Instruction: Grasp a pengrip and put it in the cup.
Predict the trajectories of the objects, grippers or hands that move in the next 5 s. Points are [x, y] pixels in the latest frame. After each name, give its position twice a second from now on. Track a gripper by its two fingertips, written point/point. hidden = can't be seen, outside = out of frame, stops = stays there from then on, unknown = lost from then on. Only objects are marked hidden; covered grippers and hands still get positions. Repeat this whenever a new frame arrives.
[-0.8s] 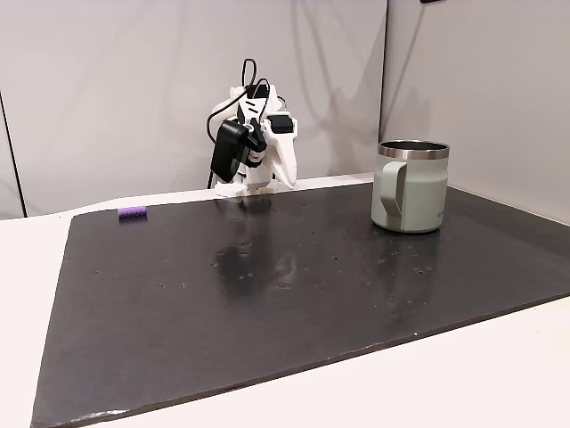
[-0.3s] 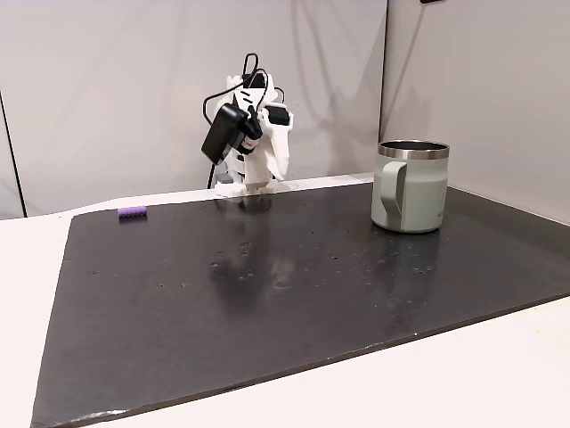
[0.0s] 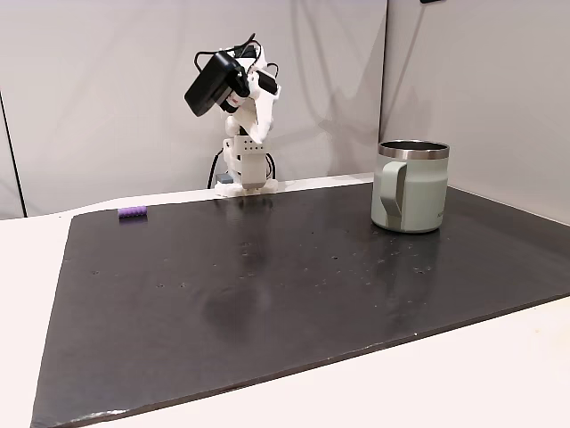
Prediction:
white robot gripper: [260, 143]/[256, 140] [231, 113]/[227, 109] [201, 82]/[198, 78] [176, 87]/[172, 83] [154, 115]/[147, 112] [132, 143]/[122, 141] [131, 175]/[121, 171] [138, 203]/[127, 196] [142, 216]/[130, 208] [130, 212]/[127, 207] [135, 204]/[133, 200]

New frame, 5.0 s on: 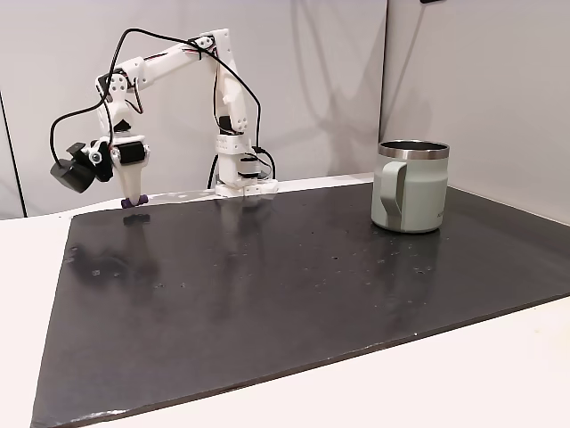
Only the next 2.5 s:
purple pen grip: [134, 202] [144, 167] [219, 127] [314, 114] [385, 112] [411, 128]
white robot gripper: [135, 204]/[133, 200] [144, 170]/[142, 166] [220, 129]/[217, 126] [316, 116]/[310, 113] [389, 113]/[381, 113] [422, 114]/[404, 120]

